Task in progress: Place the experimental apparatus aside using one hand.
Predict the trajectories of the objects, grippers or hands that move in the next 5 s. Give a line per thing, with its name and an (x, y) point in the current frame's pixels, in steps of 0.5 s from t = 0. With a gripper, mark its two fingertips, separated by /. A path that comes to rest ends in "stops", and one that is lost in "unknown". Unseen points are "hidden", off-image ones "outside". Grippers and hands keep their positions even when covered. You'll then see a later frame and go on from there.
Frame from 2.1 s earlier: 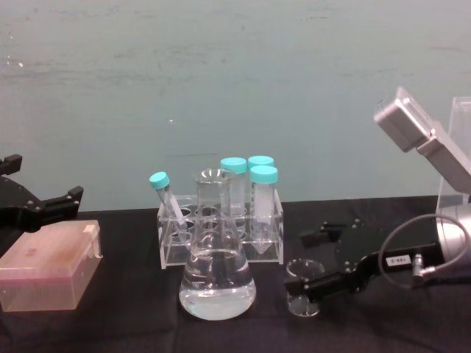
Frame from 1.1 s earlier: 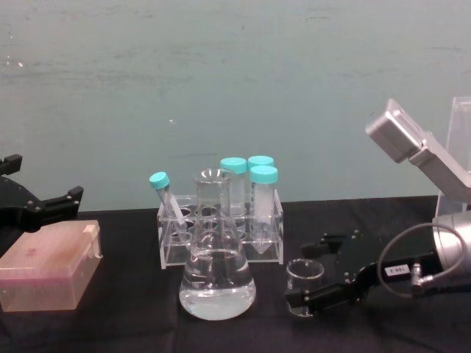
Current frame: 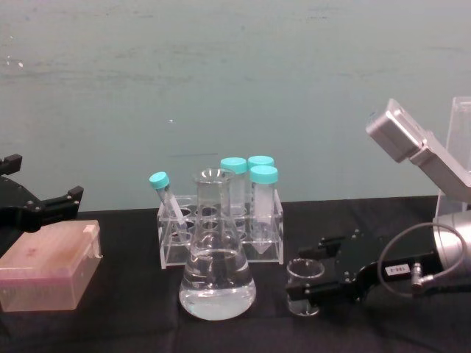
small glass beaker: (305, 287) (305, 285) (306, 284) (314, 265) (325, 246) (339, 226) (351, 208) (356, 196) (364, 192) (375, 195) (388, 194)
right gripper: (288, 292)/(300, 254) (289, 287)/(298, 260) (290, 287)/(299, 260) (297, 267)/(307, 242) (308, 247)/(321, 224) (322, 225)/(339, 205) (334, 205)/(355, 188) (339, 191)/(363, 178) (348, 186)/(374, 175) (357, 190)/(385, 177) (370, 189)/(399, 177)

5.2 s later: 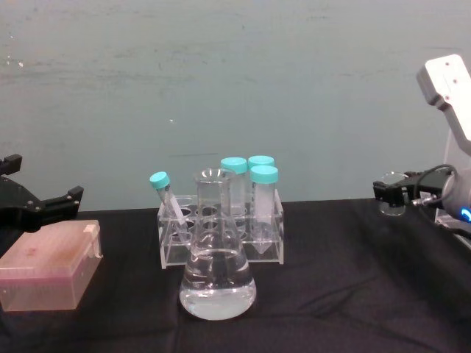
small glass beaker: (394, 193) (408, 202) (407, 203) (404, 203) (402, 202) (401, 202) (397, 212) (394, 218) stops
right gripper: (375, 189)/(405, 176) (388, 196)/(418, 184) (387, 198)/(417, 185) (385, 198)/(414, 185) (383, 198)/(413, 184) (382, 197)/(411, 184) (378, 198)/(415, 183) (374, 200)/(420, 182) (372, 197)/(422, 178) (369, 184)/(419, 164) (360, 161)/(410, 140)

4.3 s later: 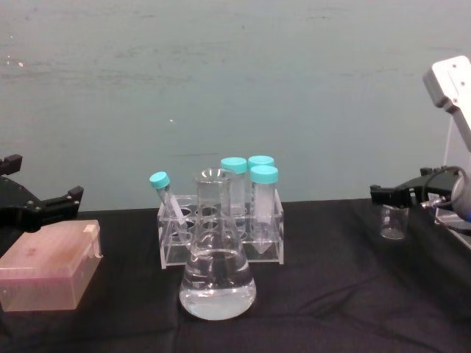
right gripper: (372, 193)/(422, 174) (364, 170)/(413, 150) (356, 155)/(405, 133) (344, 154)/(389, 131) (320, 164)/(361, 138) (299, 182)/(333, 151) (280, 193)/(311, 160) (263, 198)/(291, 165) (245, 201)/(272, 168) (229, 201)/(254, 168) (215, 200)/(242, 169)

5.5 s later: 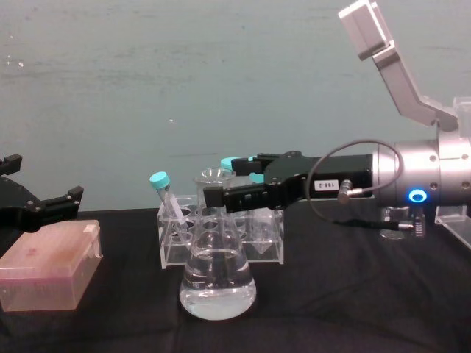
right gripper: (206, 196)/(233, 167) (202, 196)/(230, 168) (198, 203)/(226, 174) (194, 210)/(222, 183) (189, 213)/(218, 187) (185, 215)/(215, 189) (184, 215)/(214, 188) (185, 214)/(214, 188) (187, 212)/(212, 189) (190, 209)/(210, 190) (193, 207)/(211, 189)

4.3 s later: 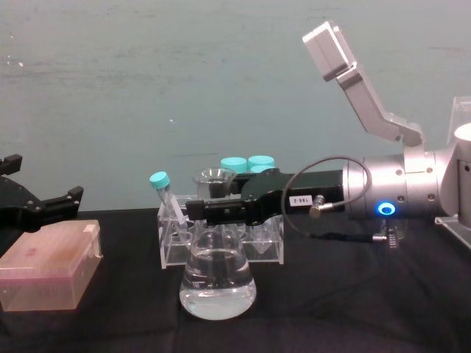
conical flask with clear liquid: (217, 252) (219, 250) (221, 249) (227, 244) (237, 233) (253, 227) (276, 226) (299, 223) (329, 220) (349, 216) (363, 218)
right gripper: (188, 210)/(210, 190) (192, 208)/(211, 189) (195, 206)/(211, 189) (202, 199)/(217, 184) (215, 186)/(231, 170) (234, 178)/(250, 163) (258, 175)/(274, 162) (283, 172)/(300, 161) (313, 170)/(331, 160) (332, 167)/(351, 158) (345, 169)/(366, 160)

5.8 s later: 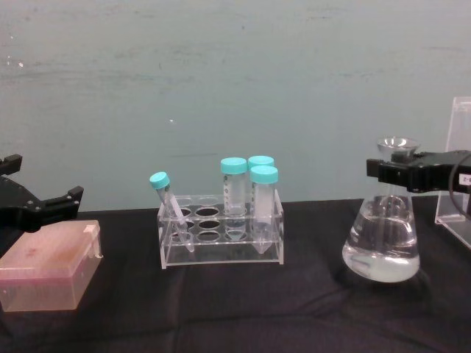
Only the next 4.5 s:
conical flask with clear liquid: (386, 216) (399, 216) (412, 221) (421, 221) (424, 223) (427, 223) stops
right gripper: (369, 168)/(392, 158) (380, 169)/(404, 159) (394, 174)/(418, 165) (403, 174)/(427, 165) (405, 176)/(430, 167) (409, 176)/(433, 167) (409, 178)/(434, 169) (409, 180)/(434, 171) (409, 181)/(434, 172) (409, 184)/(435, 175)

